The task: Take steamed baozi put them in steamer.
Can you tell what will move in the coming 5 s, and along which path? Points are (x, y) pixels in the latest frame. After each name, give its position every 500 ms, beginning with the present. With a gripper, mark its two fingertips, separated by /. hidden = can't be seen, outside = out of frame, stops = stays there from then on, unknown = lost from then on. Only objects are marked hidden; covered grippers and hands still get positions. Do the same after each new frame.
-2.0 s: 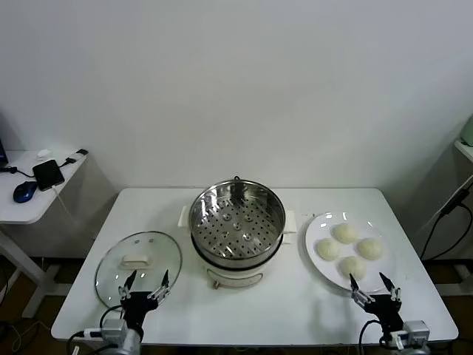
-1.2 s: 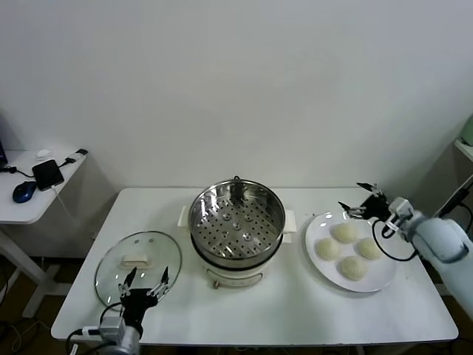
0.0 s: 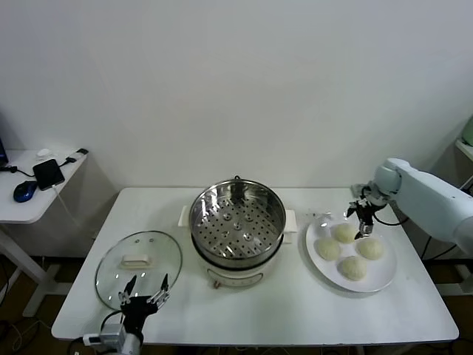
white steamed baozi: (345, 233) (344, 232) (321, 198) (272, 186) (241, 200) (238, 204) stops
robot's right gripper: (349, 220)/(355, 242) (346, 225)/(349, 240) (319, 181)/(325, 197) (248, 184)/(265, 196) (232, 198)/(250, 202) (227, 201)/(250, 207) (242, 171)/(267, 185) (326, 190)/(341, 215) (340, 227)/(345, 253) (332, 237)/(334, 261) (328, 238)/(330, 258)

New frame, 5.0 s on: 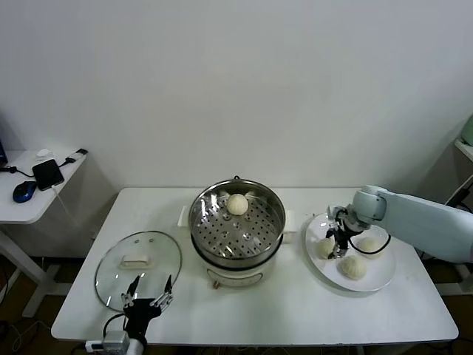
white steamed baozi: (327, 248) (319, 203) (251, 205) (214, 220) (211, 224) stops
white steamed baozi: (353, 268) (353, 268) (353, 268) (353, 268) (353, 268) (353, 268) (353, 268) (353, 268) (353, 268) (350, 246) (274, 192)
robot's left gripper: (138, 278)/(169, 276) (141, 274)/(172, 274) (140, 273)/(172, 272) (142, 274)/(173, 273) (142, 272)/(173, 271) (142, 271)/(173, 270) (140, 273)/(172, 272) (139, 275)/(171, 274) (140, 274)/(172, 273) (142, 273)/(175, 272) (144, 271)/(176, 270)
robot's right gripper: (328, 238)/(330, 258) (310, 184)/(314, 204) (235, 187)/(238, 209) (214, 212)/(216, 233) (213, 207)/(216, 232) (292, 188)/(300, 213) (354, 235)/(363, 261) (360, 255)/(366, 282) (354, 258)/(359, 281) (345, 231)/(351, 251) (264, 187)/(281, 204)

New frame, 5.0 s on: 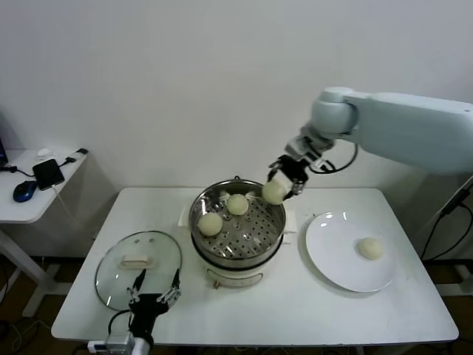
white steamed baozi: (274, 192) (261, 210) (247, 228) (234, 246) stops
white steamed baozi: (370, 248) (370, 248) (370, 248) (370, 248) (370, 248) (370, 248) (370, 248) (370, 248) (323, 226) (276, 204) (259, 219)
robot's right gripper: (264, 187)/(281, 204) (231, 230)/(253, 236) (223, 247)/(248, 251) (234, 221)/(264, 229) (327, 189)/(348, 211) (369, 222)/(381, 247) (371, 234)/(380, 258) (370, 239)/(376, 258) (350, 200)/(356, 219) (278, 185)/(283, 205) (261, 209)/(265, 229)

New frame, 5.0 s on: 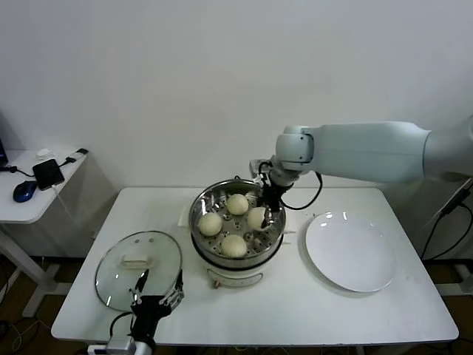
robot's left gripper: (147, 271)/(180, 271) (146, 270)/(179, 270) (147, 268)/(180, 267) (143, 261)/(176, 261) (136, 254)/(169, 254) (119, 248)/(154, 252) (114, 253)/(136, 265) (124, 258)/(135, 271) (129, 250)/(136, 263) (131, 248)/(136, 260) (133, 253)/(134, 256)
robot's right gripper: (261, 209)/(265, 229) (259, 214)/(263, 236) (253, 195)/(257, 220) (284, 135)/(269, 157) (341, 161)/(316, 171) (366, 226)/(338, 226) (360, 259)/(333, 258) (361, 268)/(333, 266) (362, 266)/(333, 265) (357, 267)/(329, 266) (357, 269)/(329, 269)

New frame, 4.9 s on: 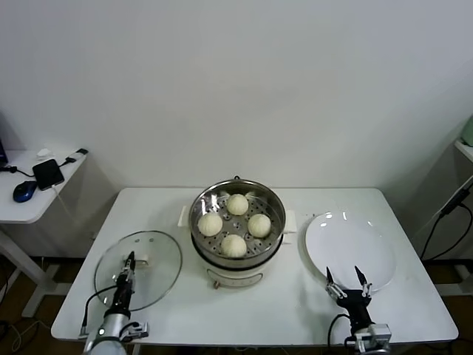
glass lid with white handle: (138, 270) (125, 252) (134, 232) (178, 217) (223, 216) (240, 218) stops
robot's left gripper: (132, 252)/(134, 257) (127, 249)/(128, 250) (111, 208)/(112, 210) (162, 196)/(163, 197) (215, 192)/(216, 194) (235, 194)/(236, 195) (234, 195)/(234, 197) (231, 199)/(231, 200) (232, 196)/(233, 205) (218, 189)/(230, 210) (145, 194)/(177, 206)
robot's right gripper: (357, 269)/(329, 269) (359, 268)/(330, 268) (366, 269)/(336, 269) (367, 269)/(337, 269) (371, 273)/(341, 273) (373, 274)/(343, 273) (373, 273)/(342, 272) (372, 272)/(341, 271) (370, 272)/(339, 271) (366, 271)/(336, 270) (366, 268)/(335, 267)

